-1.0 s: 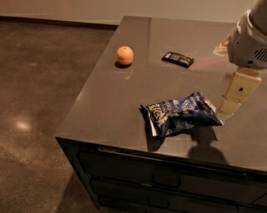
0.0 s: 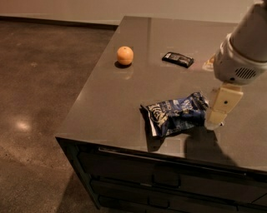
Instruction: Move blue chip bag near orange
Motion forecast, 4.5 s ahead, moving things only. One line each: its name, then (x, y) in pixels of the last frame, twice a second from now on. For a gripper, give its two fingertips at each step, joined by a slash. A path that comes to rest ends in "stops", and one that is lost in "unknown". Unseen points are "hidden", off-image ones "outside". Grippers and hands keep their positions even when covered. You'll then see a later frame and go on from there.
blue chip bag: (181, 114) (180, 115) (180, 115) (178, 111) (173, 100) (160, 85) (149, 79) (141, 74) (139, 71) (140, 70)
robot gripper: (204, 67)/(210, 127) (198, 83)/(203, 126) (193, 99)/(196, 125) (187, 106)/(190, 120) (183, 98)/(184, 106) (170, 84)/(170, 91) (158, 77)/(158, 84) (150, 72)/(150, 79) (148, 69)/(148, 76) (149, 69)/(149, 75)

